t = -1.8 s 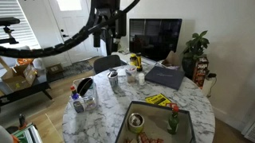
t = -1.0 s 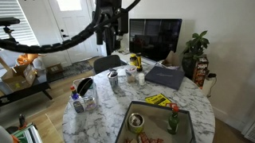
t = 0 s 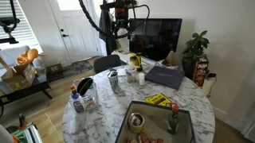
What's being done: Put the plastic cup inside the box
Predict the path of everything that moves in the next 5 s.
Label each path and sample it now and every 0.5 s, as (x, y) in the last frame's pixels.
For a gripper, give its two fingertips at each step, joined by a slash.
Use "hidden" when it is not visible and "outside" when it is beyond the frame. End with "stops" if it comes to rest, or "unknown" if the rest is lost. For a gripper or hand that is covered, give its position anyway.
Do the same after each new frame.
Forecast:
clear plastic cup: (131, 74) (131, 74) (131, 74) (131, 74) (131, 74) (131, 74) (131, 74) (130, 75) (129, 73) (130, 70) (131, 66)
gripper: (129, 40)/(117, 40) (126, 44)/(115, 42) (131, 59)/(122, 56) (133, 57)/(124, 55) (136, 65)/(128, 62) (138, 71)/(131, 68) (138, 72)/(131, 68) (135, 76)/(131, 74) (133, 72)/(132, 72) (134, 66)/(133, 66) (135, 65)/(135, 64)

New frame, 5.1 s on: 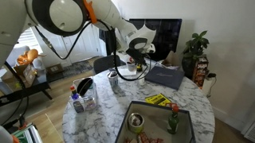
clear plastic cup: (131, 65) (131, 65) hidden hidden (155, 78) (153, 80) (148, 95) (143, 109) (148, 120) (159, 128) hidden
gripper: (136, 65)/(136, 65) (136, 65)/(135, 64) (139, 63)/(138, 62) (151, 63)/(150, 62) (157, 81)/(157, 80) (153, 81)/(152, 80) (145, 94)/(144, 93) (143, 103)/(143, 102) (150, 122)/(150, 121) (162, 141)/(162, 141) outside

